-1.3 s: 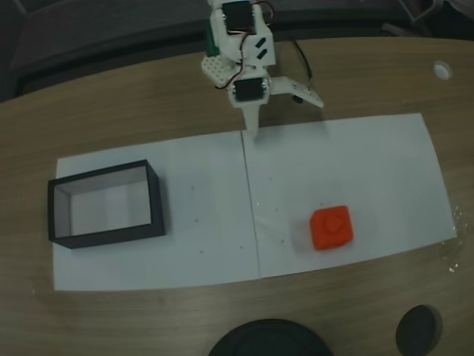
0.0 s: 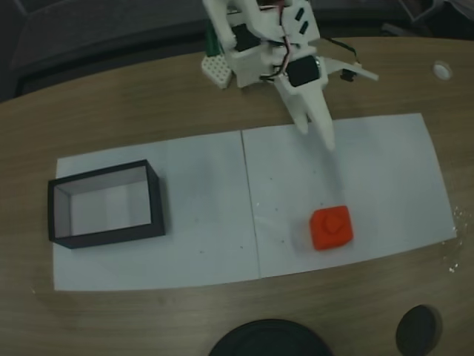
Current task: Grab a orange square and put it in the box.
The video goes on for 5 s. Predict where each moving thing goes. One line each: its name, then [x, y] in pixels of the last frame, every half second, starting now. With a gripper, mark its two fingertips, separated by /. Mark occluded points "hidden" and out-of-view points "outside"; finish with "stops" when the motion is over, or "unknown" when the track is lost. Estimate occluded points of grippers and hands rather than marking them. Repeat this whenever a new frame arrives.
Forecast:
orange cube block: [331, 228] [331, 228] [331, 228] [286, 227] [175, 227] [92, 198] [80, 185] [98, 193] [93, 202] [87, 213] [87, 213]
gripper: [309, 135]/[329, 155] [328, 188]/[349, 227] [320, 204]/[337, 244] [328, 215]/[339, 236] [232, 232]/[235, 258] [68, 179]/[52, 199] [84, 174]/[70, 195] [96, 182]/[84, 204] [92, 177]/[70, 214] [137, 185]/[137, 186] [280, 164]/[280, 164]

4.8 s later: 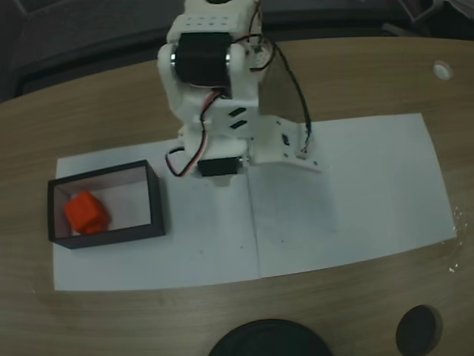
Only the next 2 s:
gripper: [228, 179]/[228, 179] [285, 144]/[285, 144] [269, 119]/[269, 119] [264, 126]/[264, 126] [261, 145]/[261, 145]

